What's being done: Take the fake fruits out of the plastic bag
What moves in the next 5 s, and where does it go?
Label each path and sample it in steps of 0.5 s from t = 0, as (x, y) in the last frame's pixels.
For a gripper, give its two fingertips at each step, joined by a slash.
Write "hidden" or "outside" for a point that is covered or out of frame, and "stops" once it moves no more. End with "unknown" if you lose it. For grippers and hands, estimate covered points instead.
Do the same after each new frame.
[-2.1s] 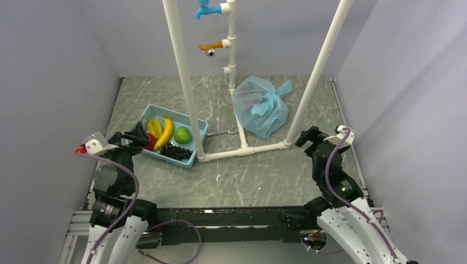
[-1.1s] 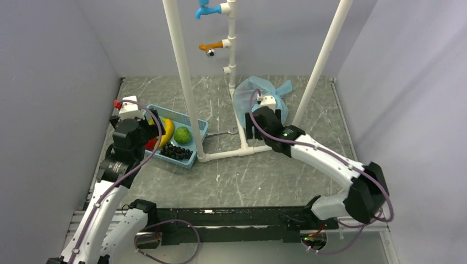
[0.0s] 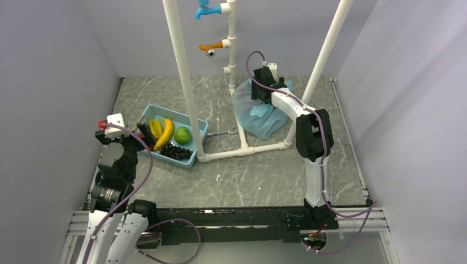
light blue plastic bag: (260, 107) (260, 108) (256, 110) (251, 130) (249, 163) (249, 178) (247, 182) (246, 185) stops
robot's left gripper: (122, 129)/(147, 124) (131, 132)/(155, 127) (159, 161)/(177, 161) (186, 170)/(196, 173) (224, 177)/(237, 191) (228, 172)/(244, 184) (237, 159)/(254, 169) (243, 168)/(250, 172) (240, 170)/(240, 170) (237, 170)/(246, 174) (243, 174)/(243, 174)
robot's right gripper: (259, 96)/(277, 97) (261, 103)/(267, 103) (258, 93)/(258, 93) (262, 101)/(262, 101) (251, 157)/(251, 157) (245, 168)/(255, 161) (261, 161)/(274, 159) (262, 168)/(273, 166) (255, 170)/(266, 167) (253, 168)/(261, 167) (258, 165)/(265, 164)

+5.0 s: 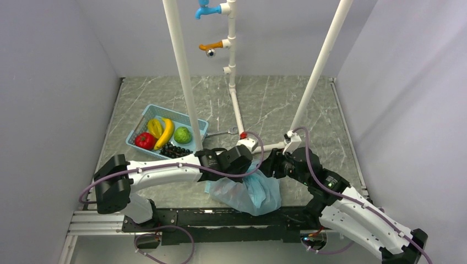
light blue plastic bag: (245, 188) (244, 183) (244, 184) (244, 184) (243, 183) (242, 181) (242, 179) (242, 179) (242, 178) (242, 177) (244, 171)
robot's left gripper: (242, 174)/(242, 174) (238, 173)/(238, 173) (239, 177)/(239, 177) (238, 176)/(238, 176) (234, 174)/(234, 174) (227, 161)/(243, 168) (217, 151)/(235, 159) (229, 156)/(229, 156) (231, 155)/(231, 155) (231, 155)/(231, 155) (221, 157)/(221, 157)
robot's right gripper: (258, 165)/(265, 164) (256, 163)/(267, 159) (247, 171)/(256, 164) (245, 175)/(253, 168) (257, 159)/(257, 159) (250, 165)/(251, 163) (248, 164)/(249, 162) (248, 163)/(255, 158) (243, 155)/(252, 149) (244, 160)/(246, 158) (259, 148)/(259, 148)

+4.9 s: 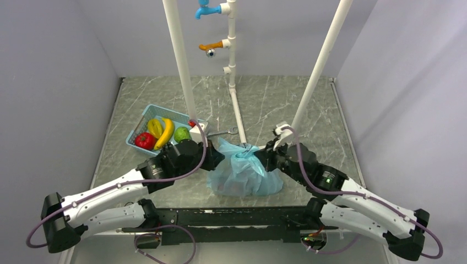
robot's left gripper: (223, 156)/(223, 156) (217, 153)/(228, 158) (229, 136)/(240, 145) (236, 150)/(236, 150) (232, 148)/(232, 148) (231, 148)/(231, 148) (223, 147)/(223, 147) (213, 156)/(213, 156) (225, 132)/(239, 140) (236, 137)/(246, 143) (222, 138)/(222, 138)
robot's right gripper: (255, 151)/(256, 151) (258, 149)/(258, 149) (256, 151)/(256, 151) (253, 154)/(257, 151) (242, 148)/(255, 139) (242, 154)/(253, 147) (256, 142)/(256, 142) (265, 141)/(265, 141) stops

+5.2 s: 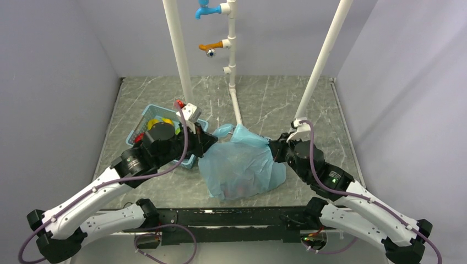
light blue plastic bag: (242, 164) (242, 168) (242, 168) (244, 163) (249, 154) (251, 150) (255, 157) (257, 160) (258, 158) (245, 154) (224, 149)
robot's left gripper: (217, 138)/(217, 138) (222, 143)/(222, 143) (223, 143)/(223, 143) (222, 143)/(222, 143) (210, 139)/(210, 139) (221, 110)/(221, 110) (209, 143)/(212, 144) (205, 126)/(221, 135) (235, 118)/(256, 134) (220, 127)/(220, 127) (232, 101)/(232, 101)
robot's right gripper: (270, 141)/(270, 141) (245, 150)/(263, 135) (236, 150)/(251, 134) (249, 128)/(250, 127) (283, 113)/(283, 113) (284, 114)/(284, 114) (277, 132)/(278, 131) (264, 141)/(283, 132) (265, 130)/(286, 123) (288, 122)/(288, 122) (296, 102)/(298, 102)

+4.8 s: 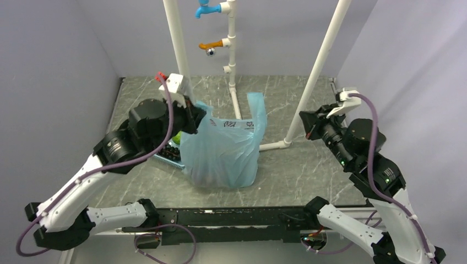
light blue plastic bag: (222, 147) (227, 152) (229, 154) (240, 148) (267, 144) (261, 153) (263, 152) (264, 151) (260, 153) stops
robot's left gripper: (207, 111)/(207, 111) (227, 120)/(227, 120) (222, 123)/(222, 123) (229, 112)/(229, 112) (219, 128)/(221, 128) (190, 143)/(204, 152) (227, 169)/(244, 172) (233, 152)/(252, 147) (234, 154)/(234, 154) (233, 160)/(233, 160) (234, 161)/(234, 161)
robot's right gripper: (300, 111)/(300, 111) (270, 106)/(295, 99) (258, 106)/(272, 103) (282, 91)/(282, 91) (288, 123)/(288, 123) (265, 159)/(275, 146) (265, 135)/(278, 128) (264, 167)/(265, 165) (261, 161)/(270, 147) (258, 102)/(278, 91) (242, 151)/(258, 136)

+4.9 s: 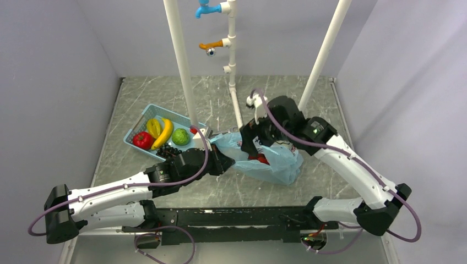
light blue plastic bag: (260, 155) (260, 155) (258, 155) (255, 159) (256, 161) (257, 163) (256, 166) (257, 167) (256, 164) stops
robot's left gripper: (234, 161)/(234, 161) (234, 161)/(234, 161) (232, 165)/(232, 165) (218, 177)/(218, 177) (213, 169)/(224, 177) (221, 151)/(227, 166) (268, 172)/(273, 180) (246, 170)/(258, 184) (225, 152)/(235, 158) (227, 147)/(244, 158) (260, 168)/(265, 175)
robot's right gripper: (242, 148)/(258, 133) (252, 153)/(268, 140) (261, 139)/(263, 138) (273, 118)/(273, 118) (253, 131)/(269, 124) (255, 145)/(277, 135) (269, 173)/(290, 168) (267, 171)/(286, 166) (266, 190)/(285, 187) (263, 187)/(279, 186) (269, 183)/(269, 183)

